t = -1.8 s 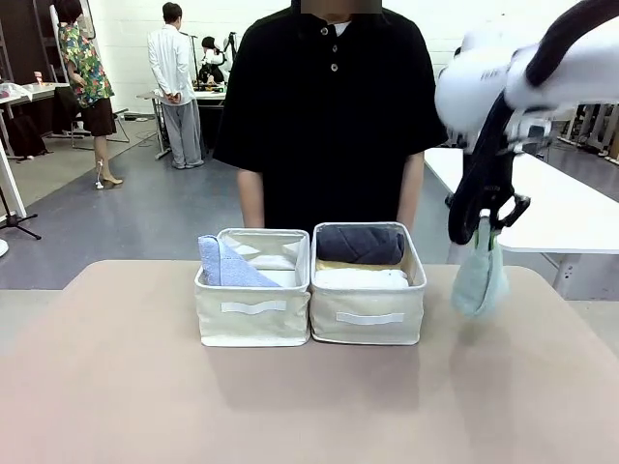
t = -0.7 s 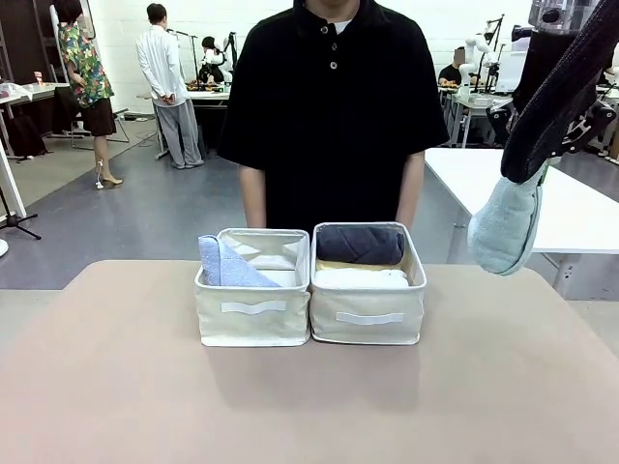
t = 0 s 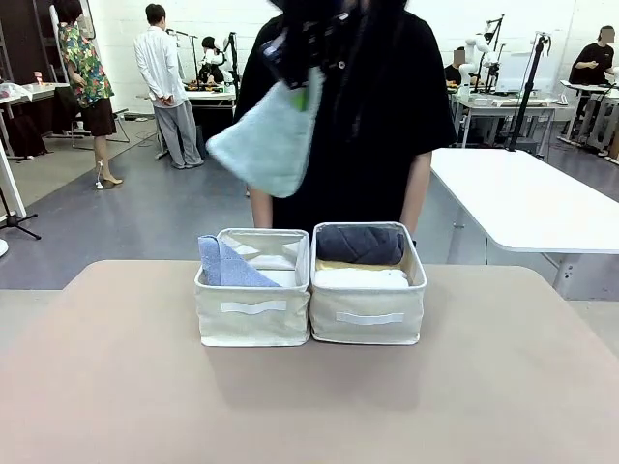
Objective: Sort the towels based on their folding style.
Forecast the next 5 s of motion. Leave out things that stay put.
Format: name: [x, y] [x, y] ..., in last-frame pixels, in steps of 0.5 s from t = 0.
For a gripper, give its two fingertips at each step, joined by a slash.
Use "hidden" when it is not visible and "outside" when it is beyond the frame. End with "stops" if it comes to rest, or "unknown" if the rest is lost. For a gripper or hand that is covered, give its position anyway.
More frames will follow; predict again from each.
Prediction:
light green folded towel: [274, 140] [268, 153] [261, 166] [260, 177] [260, 188] [263, 204] [272, 222] [268, 238] [265, 249] [267, 256] [270, 259]
robot's right gripper: [311, 101]/[302, 105] [283, 138]/[276, 142] [282, 131]/[275, 134] [280, 154]/[278, 159] [283, 148]/[282, 153] [286, 167]/[284, 171] [293, 184]/[292, 188] [287, 208]/[285, 212] [279, 219]/[278, 223] [277, 235]/[276, 239] [282, 243]/[280, 247]

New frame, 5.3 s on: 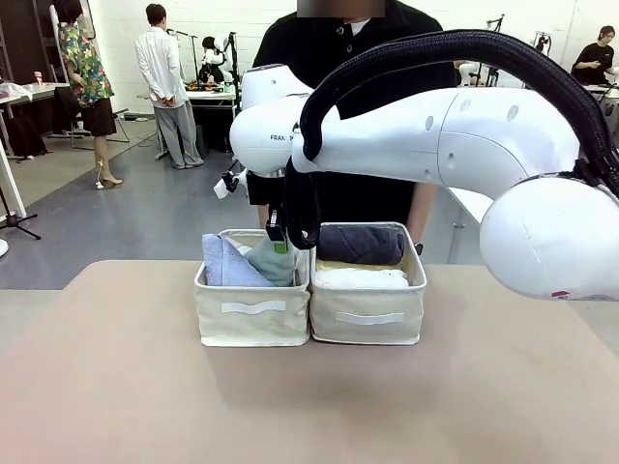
robot's right gripper: [283, 245]/[281, 251] [287, 246]/[282, 259] [289, 239]/[280, 261] [285, 225]/[276, 249] [270, 187]/[260, 214] [290, 176]/[274, 205] [432, 160]/[394, 185] [475, 207]/[434, 227] [484, 195]/[442, 217] [522, 167]/[502, 179] outside

